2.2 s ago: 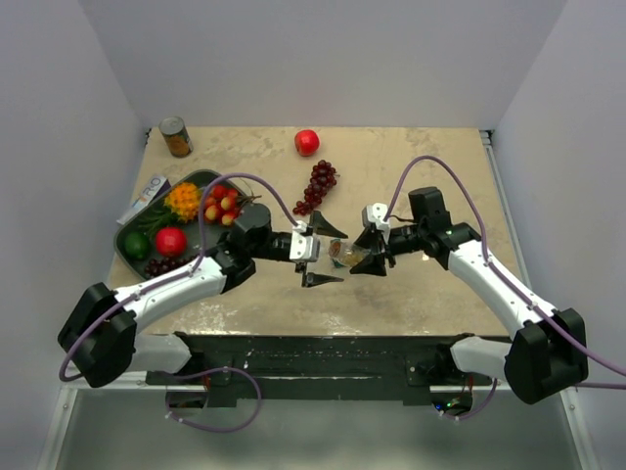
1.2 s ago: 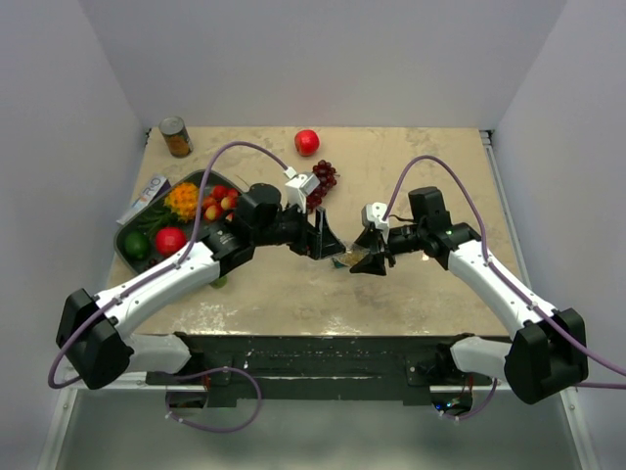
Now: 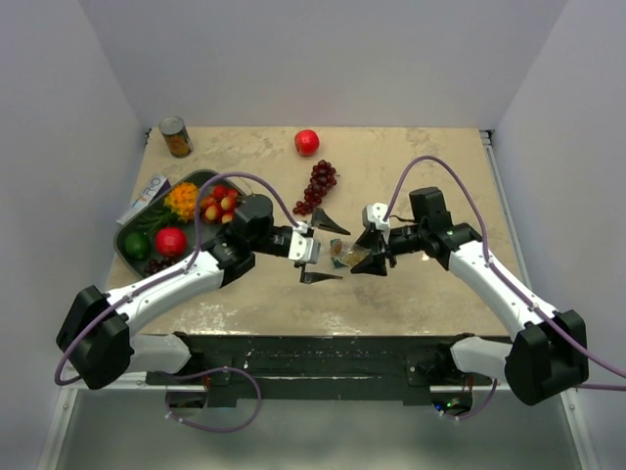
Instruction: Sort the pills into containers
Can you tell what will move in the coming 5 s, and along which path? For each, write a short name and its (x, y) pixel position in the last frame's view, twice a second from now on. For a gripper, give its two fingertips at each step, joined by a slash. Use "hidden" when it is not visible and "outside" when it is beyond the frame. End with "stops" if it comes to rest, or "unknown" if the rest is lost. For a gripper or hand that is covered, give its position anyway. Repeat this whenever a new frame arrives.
clear pill bottle: (348, 254) (348, 254) (348, 253) (348, 253) (338, 253) (321, 253) (298, 249) (261, 235) (265, 226) hidden (266, 220)
robot's left gripper: (349, 234)/(343, 275) (336, 213)/(349, 239) (337, 244)/(348, 253) (339, 245)/(341, 260) (346, 242)/(344, 258) (339, 244)/(340, 260) (284, 239)/(294, 248) (248, 231)/(262, 235) (256, 217)/(269, 221) (253, 214)/(277, 221) (250, 198)/(277, 207)
robot's right gripper: (351, 269)/(350, 250) (351, 268)/(350, 249) (351, 268)/(350, 249) (349, 266)/(348, 247) (350, 266)/(349, 247) (351, 276)/(349, 241) (363, 263)/(366, 228) (363, 261)/(367, 227) (363, 260)/(368, 226) (364, 263)/(368, 228) (368, 267)/(371, 232)

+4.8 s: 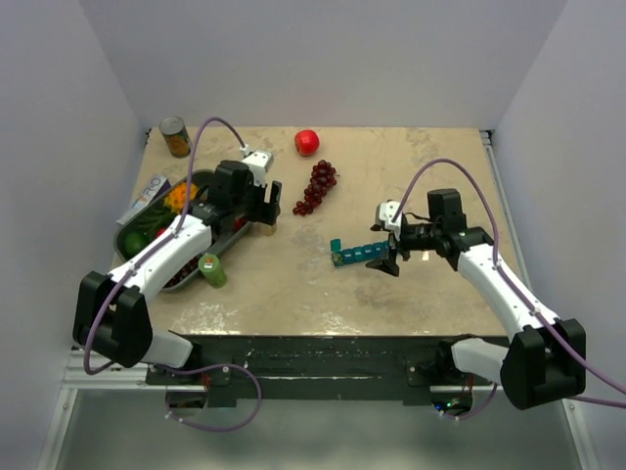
robot's left gripper: (252, 202)/(278, 211) (245, 194)/(276, 207) (280, 215)/(296, 225) (301, 234)/(311, 238) (312, 234)/(322, 237) (317, 230)/(326, 233) (332, 236)/(336, 238) (334, 244)/(335, 245) (334, 251)/(335, 251) (336, 256)/(336, 256) (338, 256)/(338, 256)
robot's right gripper: (366, 264)/(371, 230) (372, 277)/(372, 242) (373, 276)/(369, 245) (368, 269)/(363, 240) (367, 268)/(363, 244) (366, 262)/(364, 248) stops

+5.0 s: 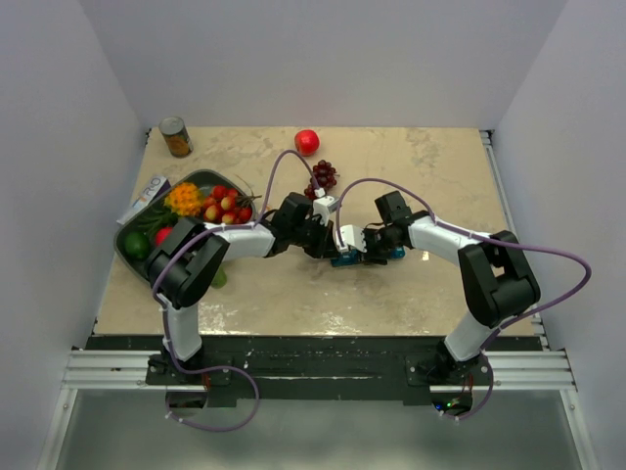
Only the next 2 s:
robot's left gripper: (338, 256)/(338, 256) (337, 256)/(337, 256) (330, 233)/(330, 233) (272, 185)/(301, 202) (224, 197)/(259, 212)
robot's right gripper: (364, 262)/(362, 248) (364, 261)/(362, 248) (364, 265)/(362, 241) (373, 232)/(383, 199) (422, 171)/(464, 156)

